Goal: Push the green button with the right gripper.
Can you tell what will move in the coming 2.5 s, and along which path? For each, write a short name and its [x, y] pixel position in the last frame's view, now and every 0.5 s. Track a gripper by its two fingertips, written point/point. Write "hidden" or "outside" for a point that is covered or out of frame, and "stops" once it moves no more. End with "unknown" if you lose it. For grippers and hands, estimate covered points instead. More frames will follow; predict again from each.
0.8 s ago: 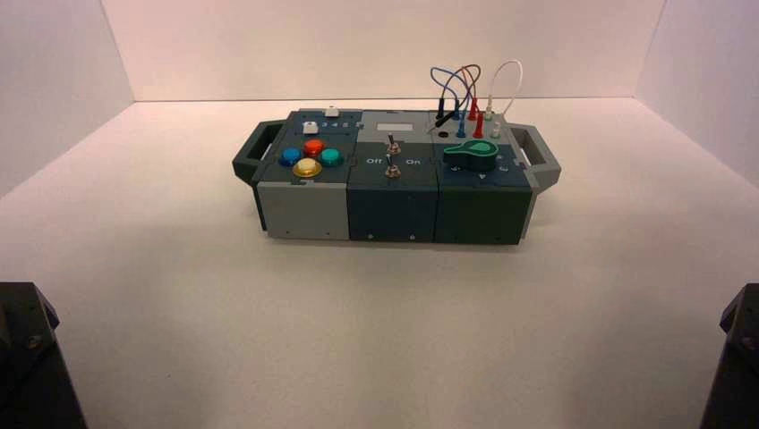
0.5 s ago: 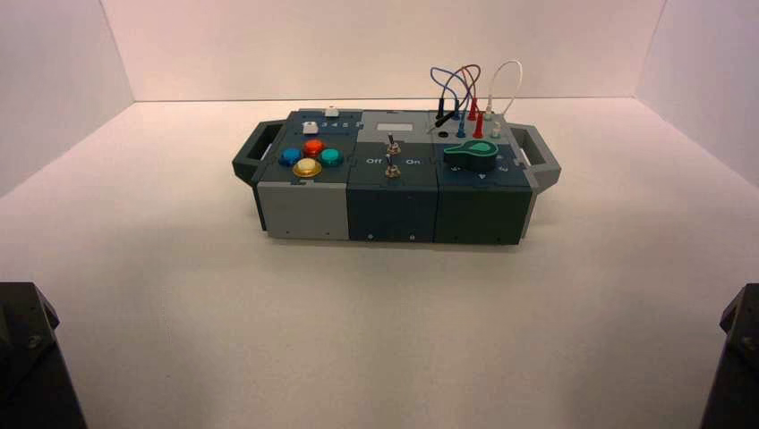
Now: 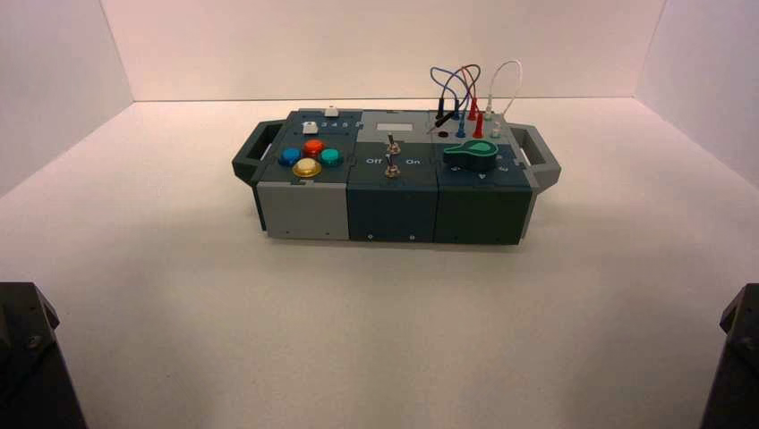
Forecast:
robot's left gripper: outside [183, 21]/[183, 21] [184, 23]/[184, 23] [184, 26]/[185, 26] [184, 27]/[184, 27] [186, 35]/[186, 35]
robot's right gripper: outside [439, 16]/[439, 16] [365, 108]/[366, 108] [341, 138]/[341, 138] [332, 149]/[333, 149] [332, 133]/[332, 133]

